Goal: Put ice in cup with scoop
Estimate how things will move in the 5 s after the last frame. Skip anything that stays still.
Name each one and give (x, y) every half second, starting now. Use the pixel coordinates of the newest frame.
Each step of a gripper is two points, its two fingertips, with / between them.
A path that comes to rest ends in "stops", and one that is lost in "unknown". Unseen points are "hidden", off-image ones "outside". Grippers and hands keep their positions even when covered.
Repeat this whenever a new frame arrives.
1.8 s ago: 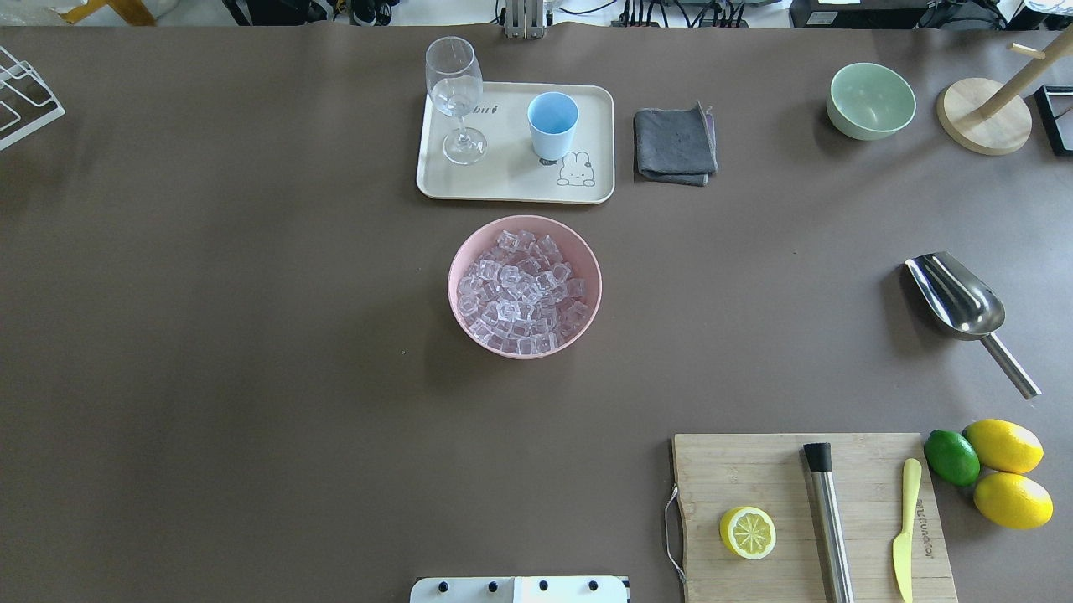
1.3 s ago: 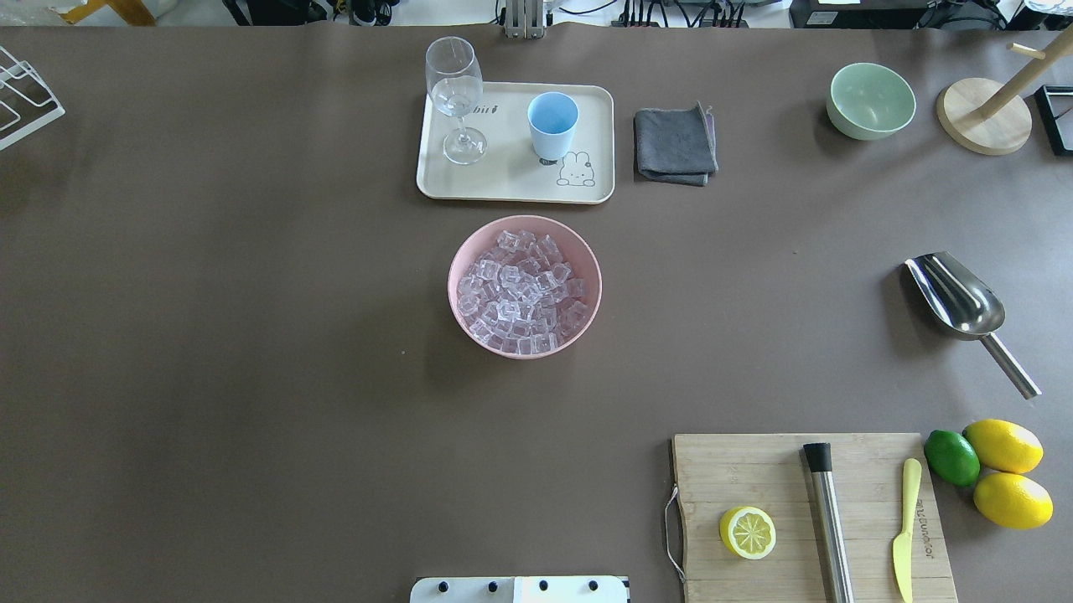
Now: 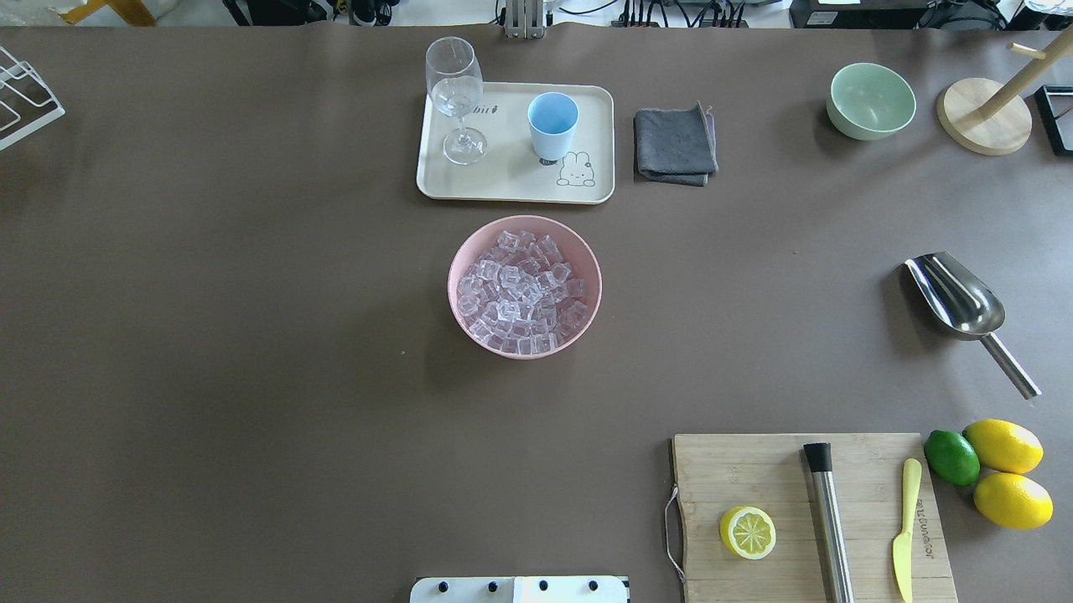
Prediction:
metal scoop: (964, 310) (964, 310) (964, 310) (964, 310) (964, 310) (964, 310) (964, 310) (964, 310) (960, 311) (946, 275) (931, 231)
robot's left gripper: outside outside outside (54, 150)/(47, 217) (179, 193)/(159, 258) (270, 215)/(247, 275) (319, 235)/(302, 292) (379, 263)/(369, 321) (409, 275)/(405, 332) (434, 269)/(434, 325) (446, 272)/(446, 328)
robot's right gripper: outside (1071, 310)/outside (1043, 317)/outside (1024, 322)/outside (995, 339)/(1050, 336) (997, 364)/(1047, 350) (994, 372)/(1034, 358) (990, 379)/(1025, 365) (996, 379)/(1007, 374) (993, 372)/(1004, 366) (986, 295)/(998, 285)

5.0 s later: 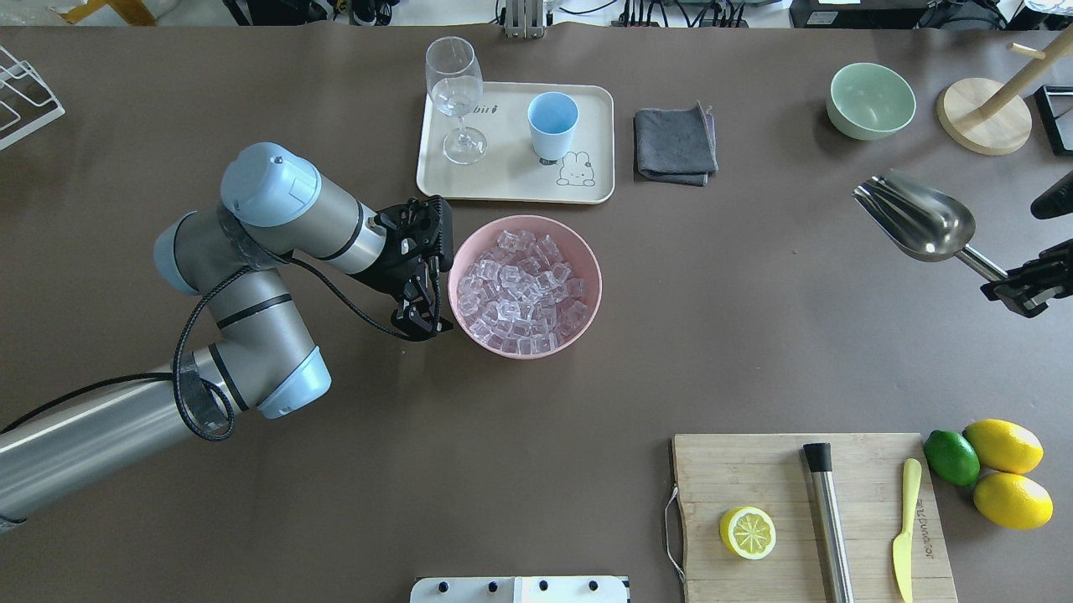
metal scoop: (931, 230) (892, 183) (811, 178) (724, 192) (675, 221) (647, 261) (622, 273) (597, 272) (571, 272) (561, 291) (581, 290)
robot's right gripper: (985, 292)/(997, 283) (954, 245)/(965, 234) (899, 217)/(907, 202) (818, 223)/(823, 205) (755, 235)/(759, 217) (733, 271)/(736, 253) (691, 296)/(693, 278) (663, 297)/(664, 279) (646, 290)/(648, 273) (633, 295)/(635, 278) (658, 302)/(660, 285)

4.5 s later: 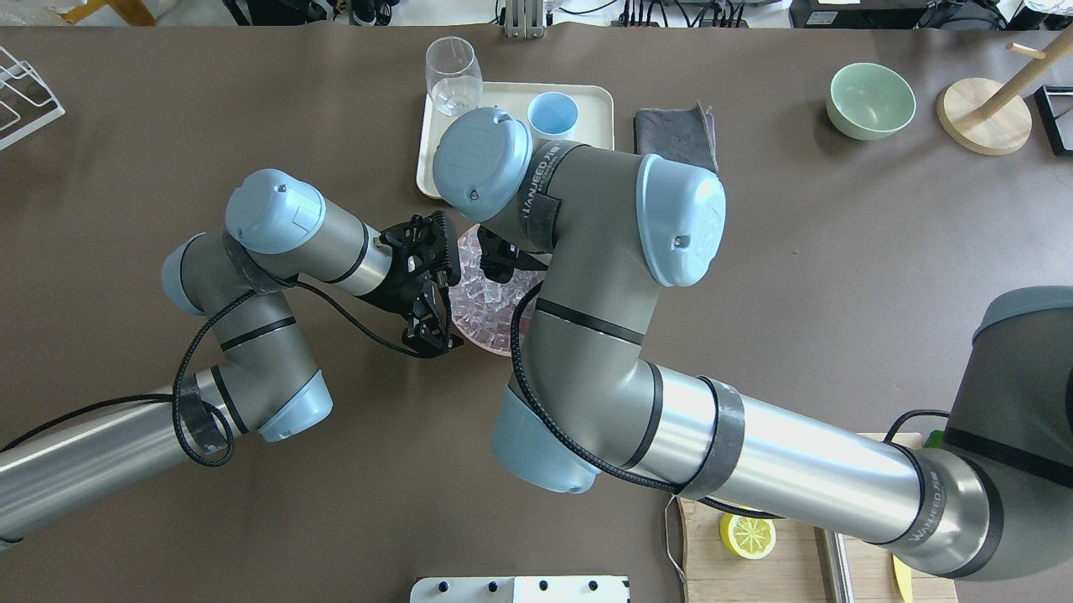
metal scoop: (560, 291) (581, 290) (581, 287) (581, 284) (580, 282) (580, 286) (573, 286) (567, 286) (563, 285) (567, 283) (572, 279)
pink bowl of ice: (520, 286) (531, 283) (537, 278) (543, 273) (547, 271) (545, 274) (537, 276) (531, 276) (527, 276) (532, 276) (538, 275)
portion of clear ice cubes: (505, 290) (516, 287) (522, 283) (527, 279) (531, 277) (533, 281) (529, 283) (525, 283) (522, 283) (528, 280) (533, 275)
robot's right gripper: (633, 295)/(635, 278) (658, 302)/(660, 285) (661, 303)/(663, 287) (660, 304)/(662, 289) (658, 304)/(661, 289) (660, 311)/(663, 296) (653, 309)/(656, 294) (630, 309)/(633, 295) (625, 304)/(627, 289) (637, 306)/(641, 292) (638, 304)/(643, 291)

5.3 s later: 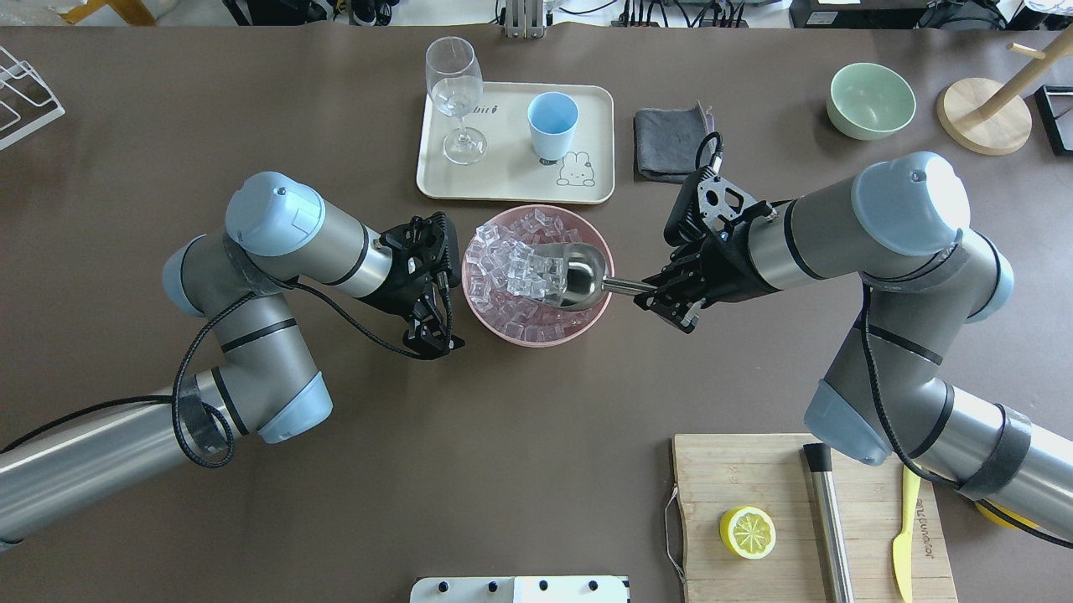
metal scoop: (572, 276) (579, 268) (587, 260) (596, 246) (618, 179) (626, 124) (623, 101) (621, 102) (628, 116) (646, 118) (675, 111)
portion of clear ice cubes: (533, 271) (537, 260) (541, 249) (548, 233) (575, 163) (590, 107) (597, 90) (593, 93) (576, 110) (564, 117) (557, 116)
robot's left gripper: (452, 290)/(457, 345) (452, 290)/(458, 345) (451, 292)/(457, 347) (450, 295)/(455, 350) (437, 298)/(442, 355) (405, 292)/(404, 351) (380, 277)/(378, 338) (329, 271)/(347, 328) (237, 228)/(268, 278) (88, 188)/(130, 224) outside
robot's right gripper: (636, 303)/(641, 289) (644, 302)/(650, 289) (653, 304)/(659, 291) (655, 289)/(662, 278) (684, 227)/(692, 217) (680, 166)/(691, 157) (665, 139)/(677, 131) (669, 144)/(681, 135) (666, 144)/(678, 135) (674, 130)/(686, 121) (791, 152)/(804, 144)

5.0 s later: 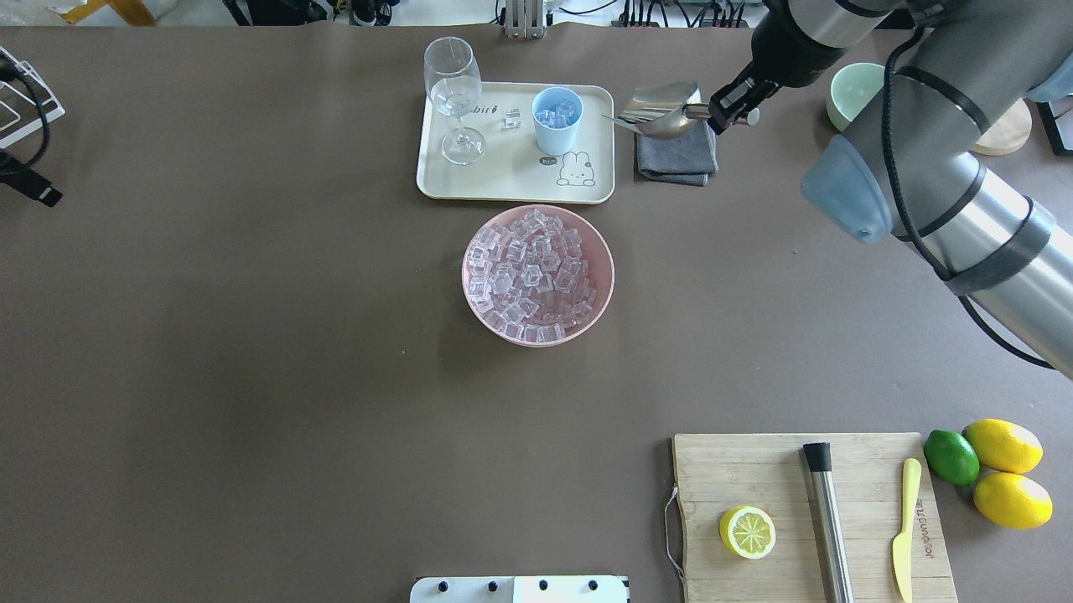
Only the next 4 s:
metal scoop: (676, 111) (858, 160) (951, 231) (954, 256) (947, 273) stops
robot's right gripper: (796, 153)/(809, 146) (984, 202)/(999, 196) (1034, 209)/outside outside outside outside outside outside outside

